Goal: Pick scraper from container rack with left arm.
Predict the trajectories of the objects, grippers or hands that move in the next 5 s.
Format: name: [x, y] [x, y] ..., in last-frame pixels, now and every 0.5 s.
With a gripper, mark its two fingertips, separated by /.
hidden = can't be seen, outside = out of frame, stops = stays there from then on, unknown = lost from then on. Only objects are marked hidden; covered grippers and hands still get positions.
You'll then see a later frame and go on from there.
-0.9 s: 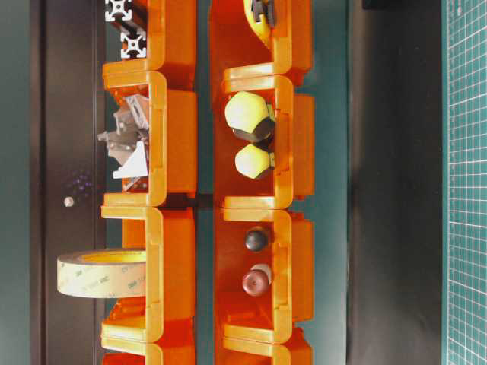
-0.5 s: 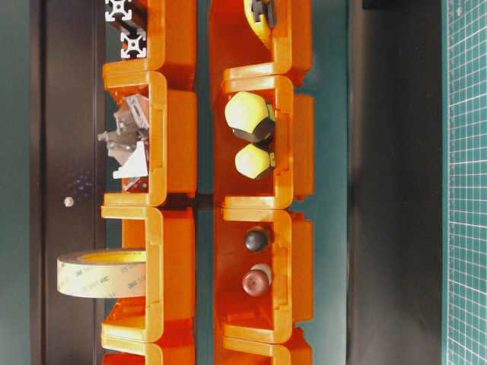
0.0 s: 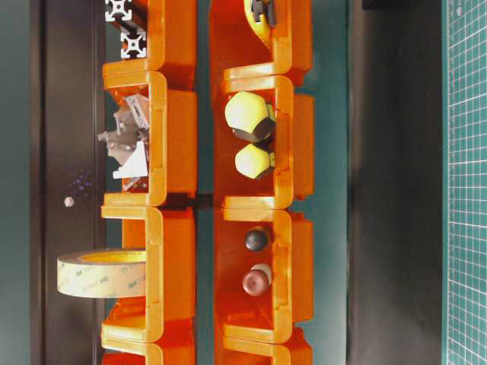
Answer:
wooden-handled metal scraper: hidden hidden hidden hidden hidden hidden hidden [159, 331] [219, 230] [331, 143] [384, 149]
black robot gripper: outside outside outside outside outside outside outside outside outside [239, 162]/[270, 177] [258, 151]/[332, 184]

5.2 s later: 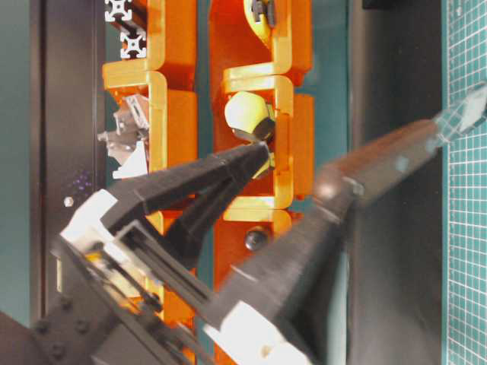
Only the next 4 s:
wooden-handled metal scraper: [402, 151] hidden [482, 127] stops
black robot gripper: [265, 148]/[352, 186] [417, 283]/[484, 350] [339, 346]/[403, 363] outside outside outside outside outside outside

